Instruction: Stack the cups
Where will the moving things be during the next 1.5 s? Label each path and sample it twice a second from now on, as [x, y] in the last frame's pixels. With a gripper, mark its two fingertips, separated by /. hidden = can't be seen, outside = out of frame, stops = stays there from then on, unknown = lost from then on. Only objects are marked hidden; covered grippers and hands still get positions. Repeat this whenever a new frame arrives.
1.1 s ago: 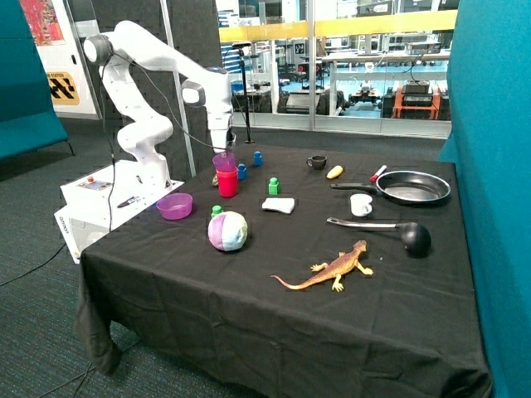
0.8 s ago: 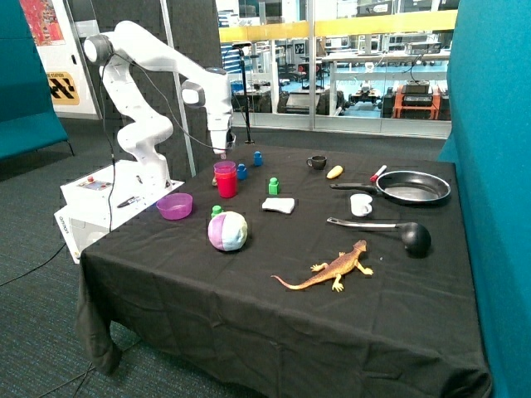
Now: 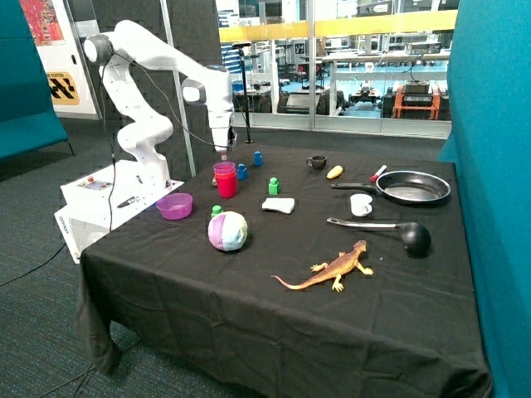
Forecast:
gripper: [225, 159]/[227, 151] [225, 151]/[227, 145] stops

